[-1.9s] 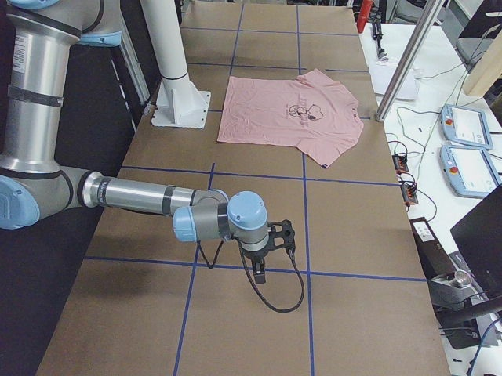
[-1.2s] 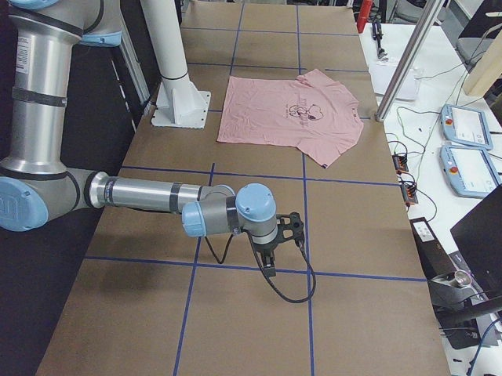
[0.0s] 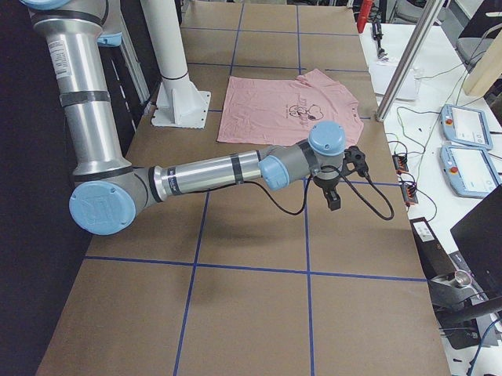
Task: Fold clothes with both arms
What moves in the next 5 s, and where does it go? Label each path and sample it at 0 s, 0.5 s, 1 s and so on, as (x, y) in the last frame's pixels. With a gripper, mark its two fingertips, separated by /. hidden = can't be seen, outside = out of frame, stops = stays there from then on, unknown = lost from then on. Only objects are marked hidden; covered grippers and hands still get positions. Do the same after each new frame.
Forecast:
robot's right gripper: (321, 182)/(331, 206) (326, 146)/(333, 166) (323, 139)/(327, 156) (328, 152)/(330, 165) (325, 157)/(327, 168) (325, 158)/(326, 168) (325, 159)/(326, 169) (325, 160)/(326, 169) (325, 162)/(326, 170) (326, 163)/(326, 168) (329, 155)/(329, 155)

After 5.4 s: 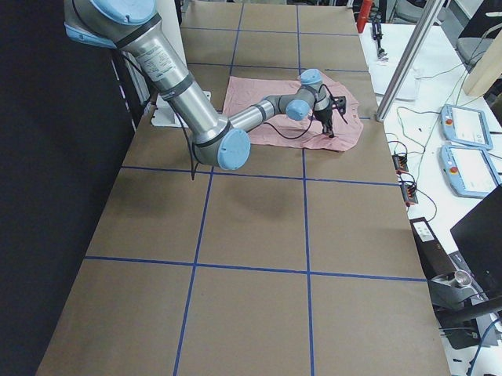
robot's left gripper: outside outside outside/(298, 1) (309, 9)/(302, 14) (316, 35)/(314, 39) (322, 58)/(321, 63) (319, 67)/(319, 72) (318, 69)/(318, 73) (317, 70)/(317, 74) stops
robot's right gripper: (332, 137)/(332, 137) (326, 124)/(326, 124) (325, 119)/(325, 123) (335, 116)/(340, 129) (343, 140)/(353, 156) (338, 147)/(349, 165) stops

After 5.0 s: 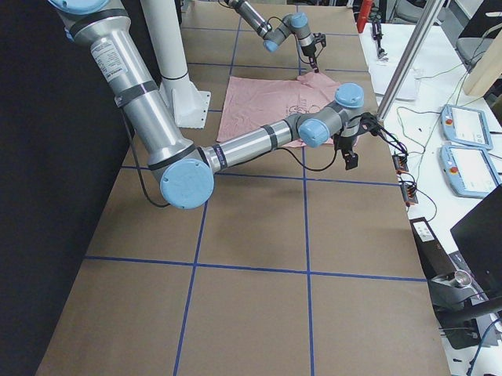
robot's left gripper: (317, 74)/(317, 74) (321, 73)/(321, 73) (318, 87)/(318, 87) (315, 84)/(315, 90) (304, 73)/(302, 80) (273, 71)/(270, 76) (246, 75)/(245, 79) (235, 76)/(235, 80) (235, 78)/(234, 82) (233, 79)/(233, 83) (232, 81)/(232, 83)
robot's right gripper: (337, 151)/(348, 168) (337, 151)/(348, 168) (337, 150)/(348, 168) (336, 145)/(345, 163) (313, 121)/(317, 139) (265, 114)/(264, 130) (236, 115)/(232, 129) (230, 117)/(226, 131) stops

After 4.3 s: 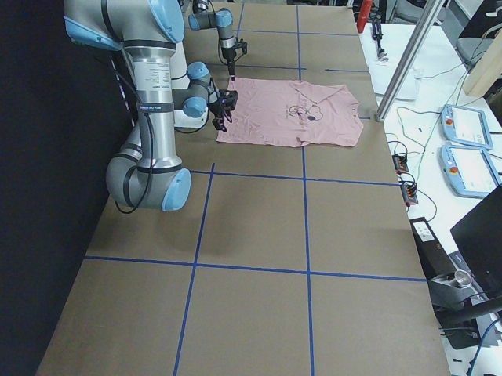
pink T-shirt: (290, 112) (290, 112) (290, 112) (290, 112) (290, 112) (290, 112) (290, 112) (291, 111) (273, 105) (266, 103) (274, 106)
robot's left gripper: (234, 78)/(234, 82) (232, 79)/(232, 83) (232, 82)/(232, 82) (232, 82)/(232, 82) (232, 82)/(232, 82) (232, 82)/(232, 82) (232, 82)/(232, 82) (231, 78)/(231, 78) (220, 46)/(220, 46) (226, 36)/(226, 36) (264, 45)/(264, 45)
robot's right gripper: (230, 117)/(226, 131) (230, 118)/(226, 132) (230, 118)/(226, 132) (225, 122)/(221, 134) (221, 132)/(216, 140) (222, 136)/(217, 144) (222, 138)/(220, 141) (225, 133)/(225, 133) (213, 106)/(213, 106) (217, 95)/(217, 95) (263, 103)/(263, 103)

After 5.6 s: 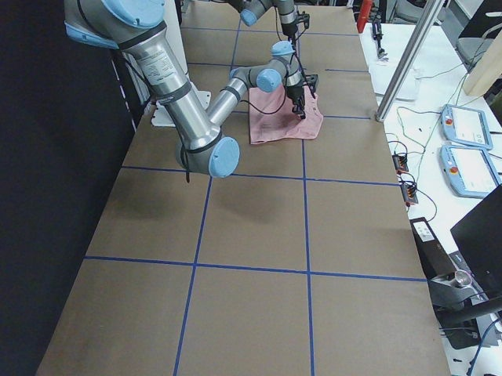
pink T-shirt: (284, 110) (285, 110) (285, 110) (285, 110) (285, 110) (285, 110) (285, 110) (287, 107) (288, 104) (291, 100) (301, 95)
robot's left gripper: (294, 57)/(294, 57) (302, 68)/(302, 68) (301, 72)/(301, 73) (298, 61)/(295, 69) (277, 61)/(277, 67) (263, 74)/(263, 77) (256, 78)/(257, 82) (255, 81)/(255, 81) (262, 77)/(262, 77) (294, 65)/(294, 65) (329, 63)/(329, 63)
robot's right gripper: (303, 118)/(303, 119) (313, 128)/(313, 128) (313, 133)/(313, 134) (313, 127)/(314, 136) (309, 125)/(311, 138) stops

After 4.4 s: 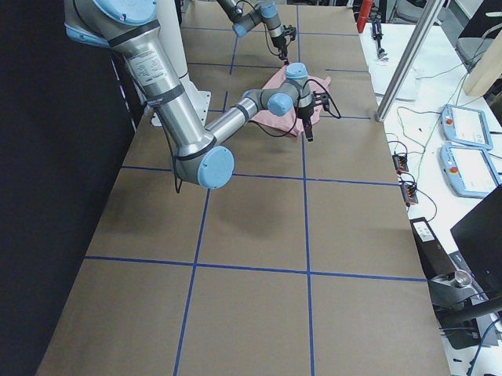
pink T-shirt: (289, 101) (299, 96) (309, 90) (312, 89) (313, 89) (313, 89) (313, 90) (313, 90) (310, 95) (305, 104) (300, 108)
robot's left gripper: (287, 66)/(287, 66) (325, 64)/(325, 64) (334, 59)/(334, 63) (334, 53)/(332, 64) stops
robot's right gripper: (308, 127)/(311, 141) (309, 128)/(311, 141) (310, 127)/(312, 140) (317, 111)/(315, 124) (314, 102)/(312, 111) (309, 106)/(307, 114) (304, 109)/(303, 116) (304, 112)/(303, 115) (303, 112)/(303, 112) (291, 123)/(291, 123) (271, 129)/(271, 129)

